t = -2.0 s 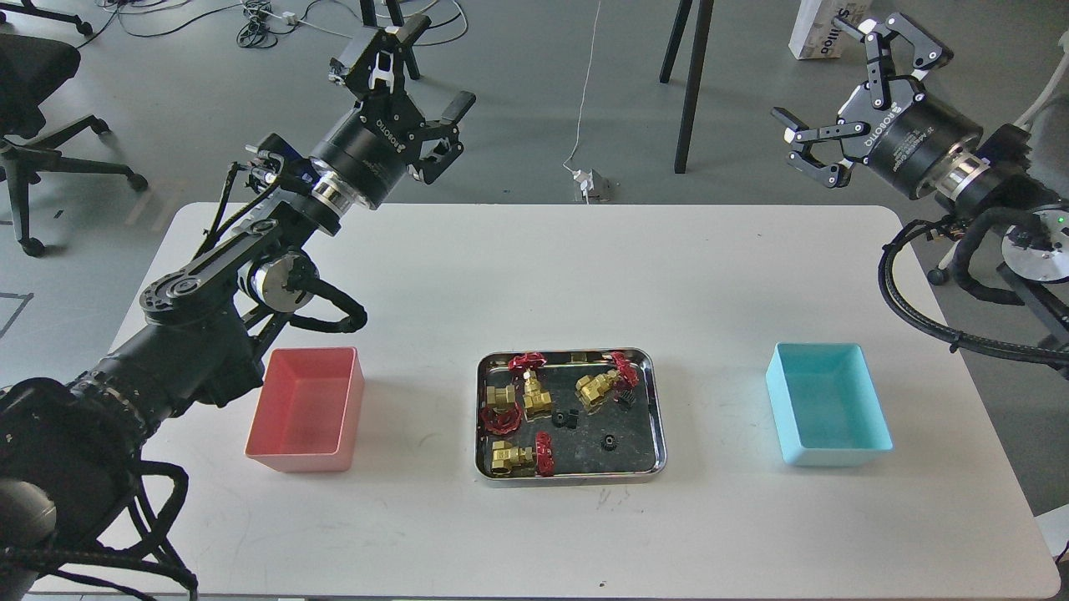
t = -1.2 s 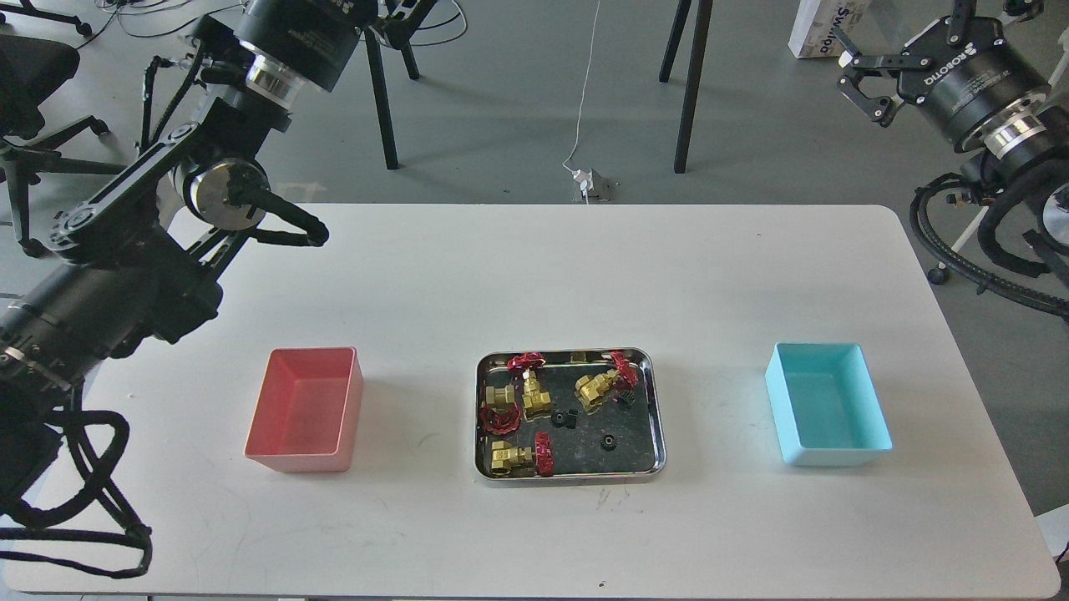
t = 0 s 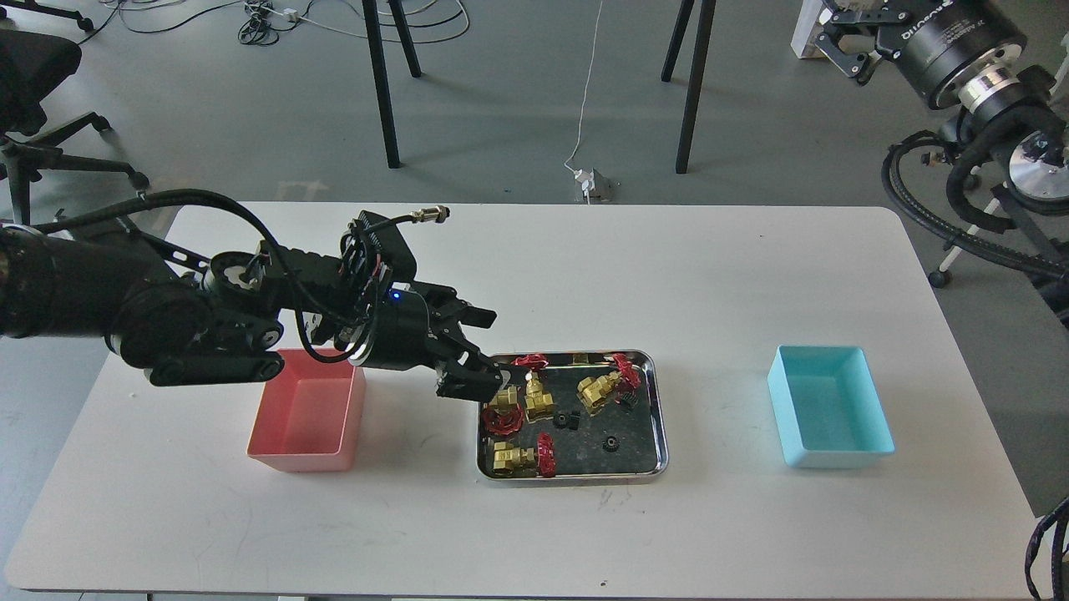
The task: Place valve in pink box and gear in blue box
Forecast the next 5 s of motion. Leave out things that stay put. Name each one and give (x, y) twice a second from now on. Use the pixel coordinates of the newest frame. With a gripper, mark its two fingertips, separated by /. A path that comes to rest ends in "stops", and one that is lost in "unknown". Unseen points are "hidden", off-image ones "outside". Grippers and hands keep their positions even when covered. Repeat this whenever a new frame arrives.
brass valve with red handwheel: (501, 409) (501, 409) (501, 409) (501, 409) (503, 404) (505, 398) (492, 370) (426, 338) (295, 373) (310, 389) (314, 418)
robot's left gripper: (509, 379)/(479, 330) (505, 413)/(477, 367) (500, 416)/(477, 378) (498, 415)/(479, 385) (496, 406)/(487, 390) (498, 402)/(492, 391) (489, 385)/(481, 374) (405, 298)/(396, 288) (280, 373)/(270, 363) (298, 395)/(288, 384) (307, 413)/(291, 396)
robot's right gripper: outside outside/(796, 12) outside/(796, 26) outside/(797, 37) outside/(798, 44) outside/(800, 48) outside/(801, 49) outside outside outside outside/(815, 14)

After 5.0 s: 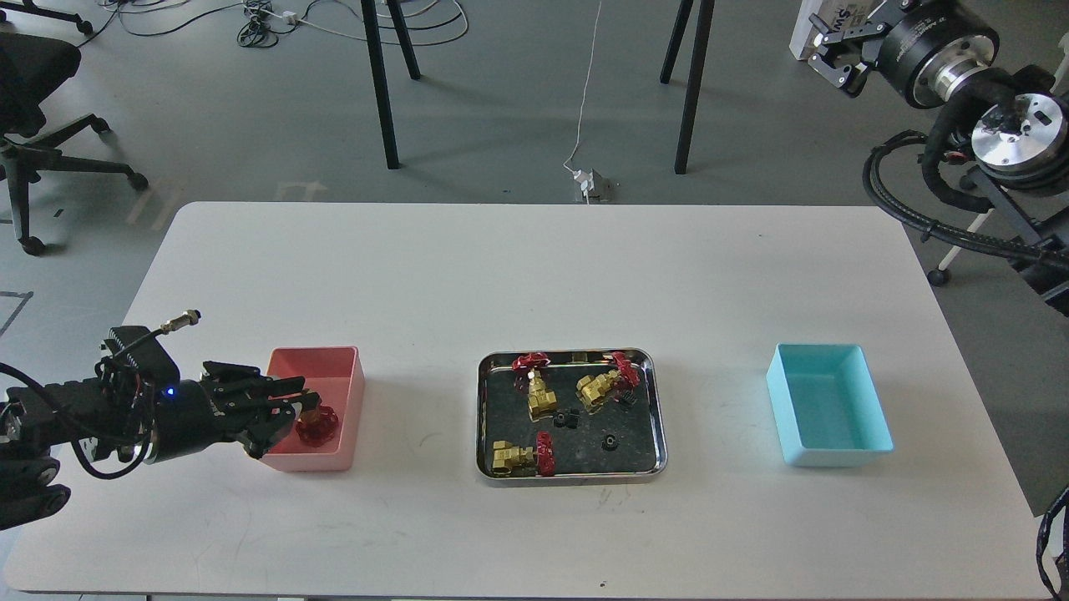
robot's left gripper: (307, 413)/(290, 396) (320, 307)/(284, 287) (411, 1)/(445, 82) (429, 12)/(478, 94) (439, 26)/(488, 107) (434, 50)/(482, 128) (433, 54)/(481, 131) (433, 61)/(480, 137) (432, 66)/(479, 142) (432, 70)/(479, 146) (448, 76)/(494, 151)
robot's right gripper: outside/(816, 15) outside/(767, 52) (609, 280)/(665, 271) (653, 446)/(681, 413) (605, 450)/(631, 417) (583, 449)/(610, 417) (596, 451)/(622, 419) (588, 461)/(607, 436) (592, 456)/(605, 438) (607, 446)/(610, 442) (735, 349)/(739, 346)

